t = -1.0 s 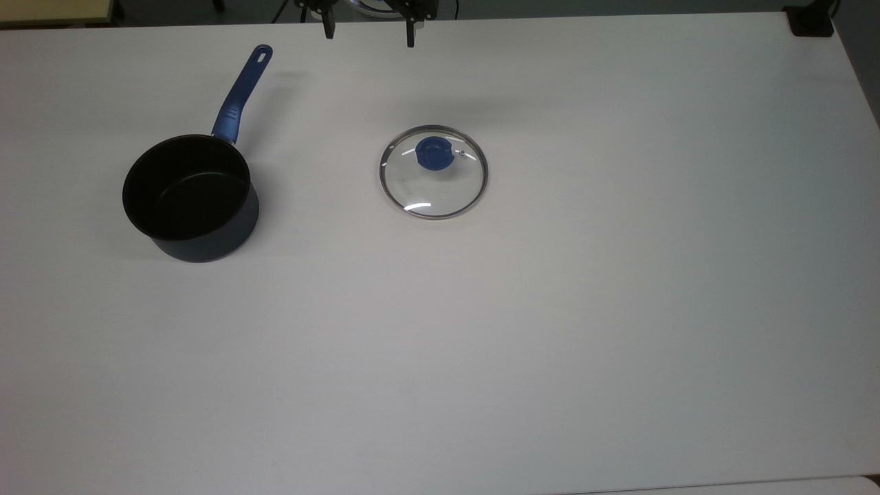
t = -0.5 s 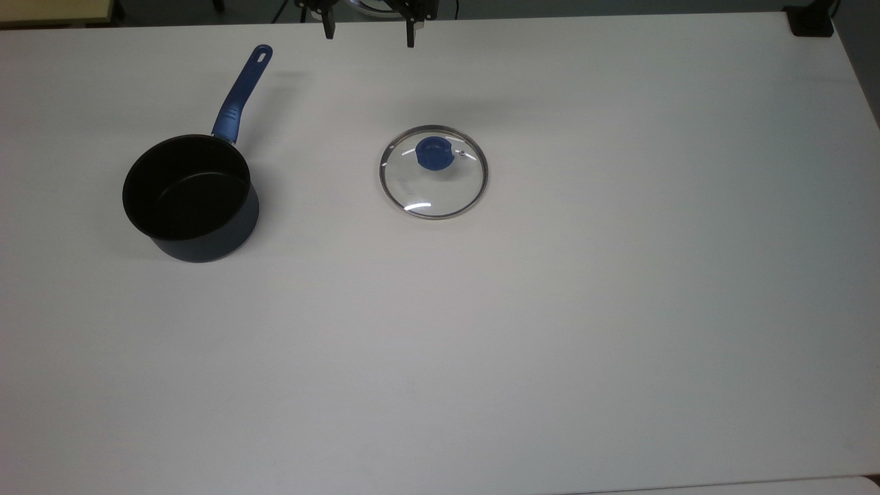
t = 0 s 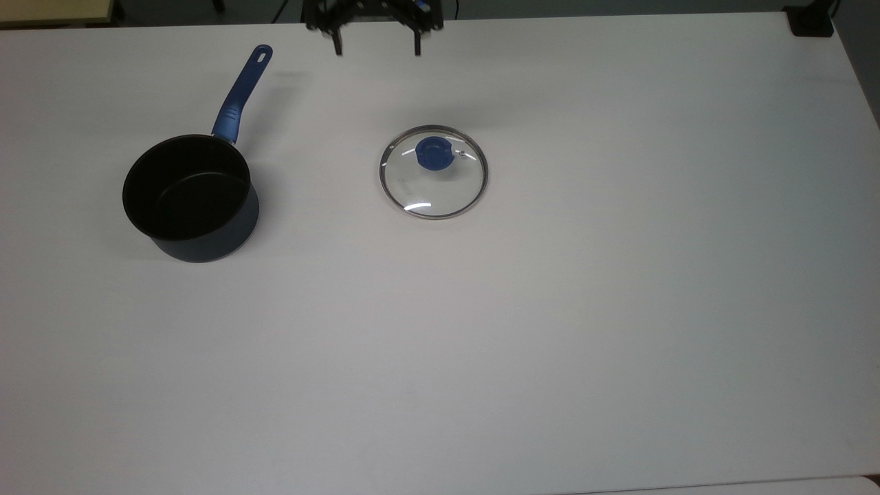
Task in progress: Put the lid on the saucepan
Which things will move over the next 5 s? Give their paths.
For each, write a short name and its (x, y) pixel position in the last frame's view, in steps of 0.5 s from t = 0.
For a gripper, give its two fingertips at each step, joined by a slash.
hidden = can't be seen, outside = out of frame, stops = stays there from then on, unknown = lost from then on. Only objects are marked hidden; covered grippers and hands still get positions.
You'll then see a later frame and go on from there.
glass lid with blue knob: (433, 172) (433, 172) (433, 172) (433, 171) (404, 166) (300, 160) (200, 176) (177, 190) (183, 188) stops
black two-finger gripper: (340, 55)/(418, 55) (394, 124)/(461, 117) (412, 152)/(469, 143) (412, 165)/(455, 153) (383, 156)/(426, 149) (272, 145)/(322, 142) (166, 156)/(222, 156) (142, 169)/(198, 168) (144, 169)/(207, 167) (168, 160)/(250, 164) (224, 138)/(311, 155)

